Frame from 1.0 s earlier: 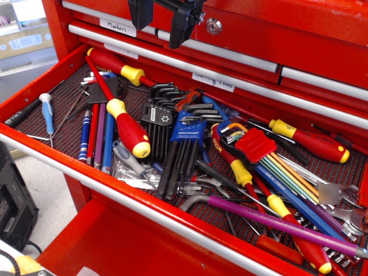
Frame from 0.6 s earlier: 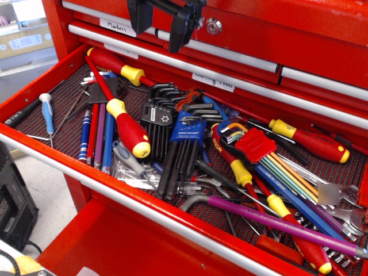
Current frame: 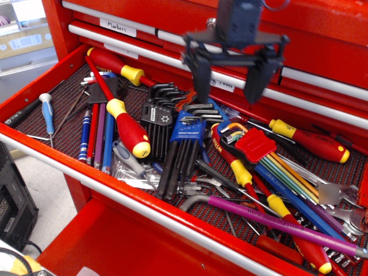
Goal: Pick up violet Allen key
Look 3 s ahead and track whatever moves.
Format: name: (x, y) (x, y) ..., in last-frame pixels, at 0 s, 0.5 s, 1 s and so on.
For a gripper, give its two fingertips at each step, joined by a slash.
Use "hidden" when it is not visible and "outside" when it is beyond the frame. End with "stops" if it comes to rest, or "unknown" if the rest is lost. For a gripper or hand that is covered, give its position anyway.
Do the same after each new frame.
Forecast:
violet Allen key: (274, 223) (274, 223) (274, 223) (274, 223) (274, 223) (273, 212) (265, 167)
black robot gripper: (202, 102)/(251, 103) (239, 168)/(270, 152) (252, 213)/(282, 189) (252, 231)/(279, 206) (254, 243)/(276, 219) (263, 223)/(274, 209) (253, 175)/(265, 162)

